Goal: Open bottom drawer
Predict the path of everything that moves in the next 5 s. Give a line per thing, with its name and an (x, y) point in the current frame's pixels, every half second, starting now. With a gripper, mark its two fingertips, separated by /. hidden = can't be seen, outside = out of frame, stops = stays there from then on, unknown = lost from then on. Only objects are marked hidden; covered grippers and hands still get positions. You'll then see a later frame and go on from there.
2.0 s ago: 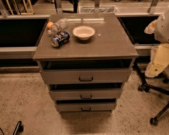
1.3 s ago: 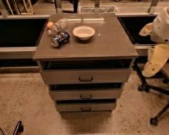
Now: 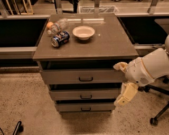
robot gripper with yellow fingers: (114, 67)/(116, 104) (112, 76)/(112, 112) (112, 93)/(111, 126) (111, 95)/(110, 127) (111, 98)/(109, 127) (110, 100)/(110, 128) (109, 100)/(109, 127) (109, 100)/(111, 125) (109, 101)/(112, 125) (108, 101)/(111, 125) (106, 102)/(110, 124)

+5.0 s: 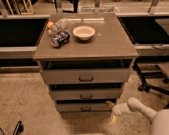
gray drawer with black handle: (86, 105) (86, 105) (86, 105) (86, 106) (86, 106) (86, 108) (86, 109) (86, 109) (86, 109) (86, 110) (86, 113)
robot gripper with yellow fingers: (106, 102)/(110, 124) (106, 102)/(108, 123) (105, 100)/(107, 121) (104, 102)/(105, 117) (104, 103)/(104, 112) (103, 105)/(103, 113) (103, 103)/(104, 118) (105, 101)/(105, 119) (105, 103)/(105, 121) (103, 107)/(104, 123) (102, 114)/(104, 127)

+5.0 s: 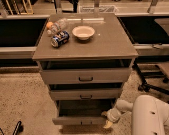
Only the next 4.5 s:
gray drawer with black handle: (86, 113) (86, 115) (86, 115) (86, 115) (86, 115) (86, 115) (86, 115) (86, 117) (86, 118) (86, 119)
robot gripper with yellow fingers: (102, 114)/(104, 127) (100, 115)/(103, 129) (98, 112)/(102, 126) (101, 113)/(103, 119) (105, 116)/(105, 119) (105, 118)/(106, 120) (104, 119)/(105, 120) (104, 121)/(105, 122) (104, 124)/(104, 125) (103, 120)/(105, 128)

